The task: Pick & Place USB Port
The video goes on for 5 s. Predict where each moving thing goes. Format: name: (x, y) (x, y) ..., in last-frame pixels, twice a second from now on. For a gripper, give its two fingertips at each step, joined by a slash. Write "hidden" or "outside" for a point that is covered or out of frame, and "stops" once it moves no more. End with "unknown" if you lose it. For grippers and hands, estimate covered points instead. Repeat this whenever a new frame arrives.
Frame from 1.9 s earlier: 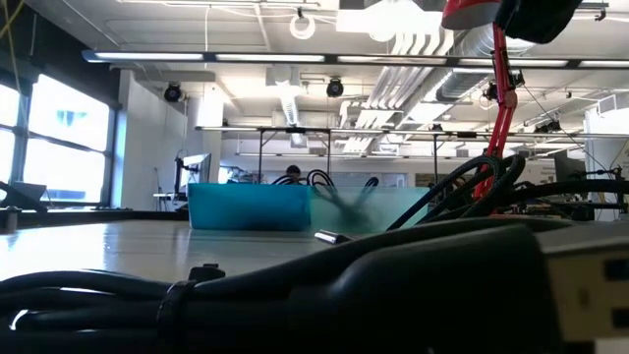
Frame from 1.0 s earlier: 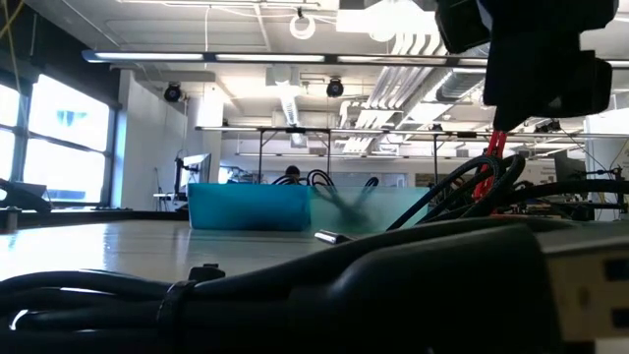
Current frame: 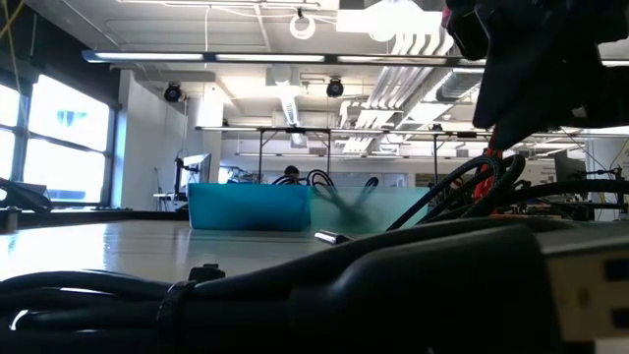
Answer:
braided black USB cable: (447, 199) (447, 199) (447, 199) (447, 199) (447, 199) (391, 200) hidden hidden hidden hidden hidden
robot's right gripper: (481, 130)/(494, 147) (504, 135)/(515, 152) (551, 148)/(563, 165) (547, 131)/(579, 172) (462, 114)/(502, 164) (388, 177)/(423, 226) (318, 61)/(318, 64) outside outside outside outside

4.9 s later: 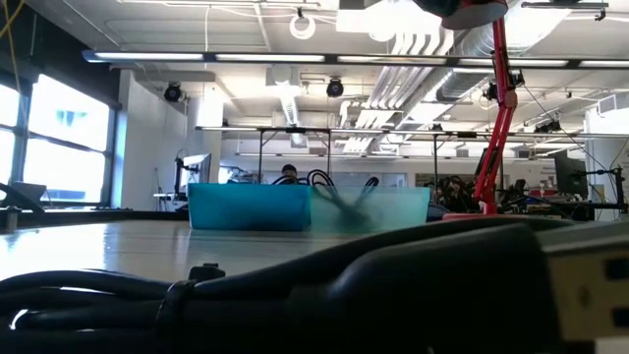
braided black USB cable: hidden hidden hidden hidden (246, 86) (251, 109) (253, 147) (251, 173) (250, 178) (248, 184) (246, 189)
robot's left gripper: outside outside outside (307, 22)/(307, 22) (252, 73)/(252, 73) (252, 98)/(252, 98) (259, 143)/(259, 143) (258, 164)/(258, 164) (257, 167)/(256, 167) (254, 165)/(250, 167) (266, 111)/(260, 109)
robot's right gripper: outside outside outside outside (407, 19)/(407, 28) (419, 45)/(420, 51) (426, 55)/(426, 60) stops

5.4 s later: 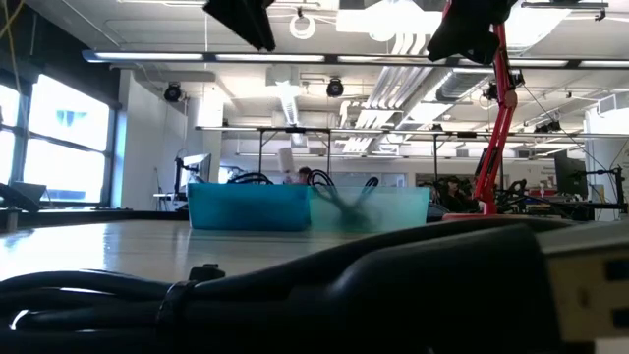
bundled black USB cable: (329, 297) (329, 297) (329, 297) (329, 297) (329, 297) (329, 297) (300, 269) (272, 267) hidden hidden hidden
robot's left gripper: (271, 48)/(262, 46) outside outside outside (189, 95)/(147, 45) (186, 128)/(130, 82) (152, 267)/(54, 278) (128, 342)/(117, 348) outside outside outside
robot's right gripper: (430, 52)/(430, 58) (440, 38)/(439, 45) (459, 14)/(457, 24) outside outside outside outside outside outside outside outside

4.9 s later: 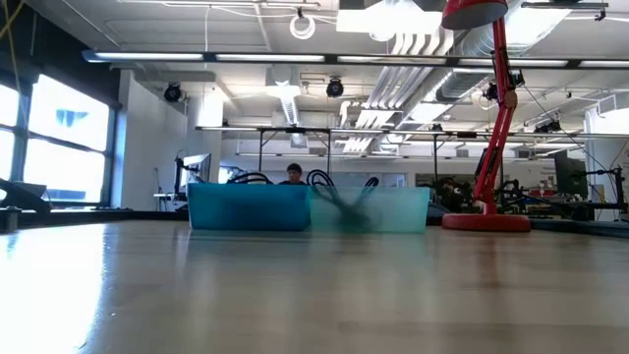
bundled black USB cable: hidden hidden hidden hidden (368, 35) (363, 83) (357, 164) (357, 214) stops
robot's right gripper: outside outside outside outside outside (337, 105)/(338, 107) (356, 162)/(361, 164) (339, 116)/(349, 126) outside outside outside

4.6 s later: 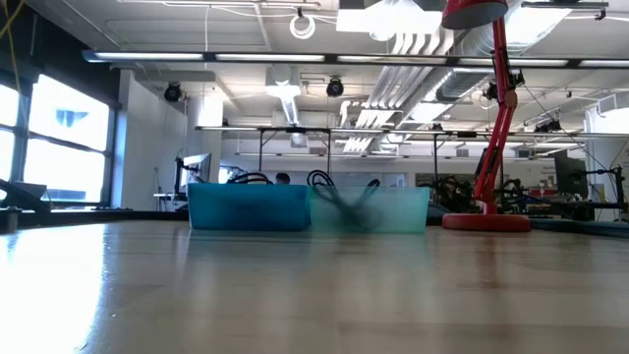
robot's left gripper: outside outside (129, 17)/(129, 17) (131, 46)/(131, 46) (130, 73)/(130, 73) (129, 79)/(129, 79) (126, 67)/(126, 67) (123, 79)/(123, 79) (137, 69)/(137, 69) (151, 94)/(151, 94) (161, 100)/(161, 100)
robot's right gripper: outside outside (481, 54)/(481, 54) (482, 60)/(481, 60) (480, 74)/(480, 74) (479, 85)/(479, 85) (479, 88)/(479, 88) (477, 90)/(477, 90) (474, 93)/(474, 93) (482, 86)/(482, 86) (482, 88)/(482, 88)

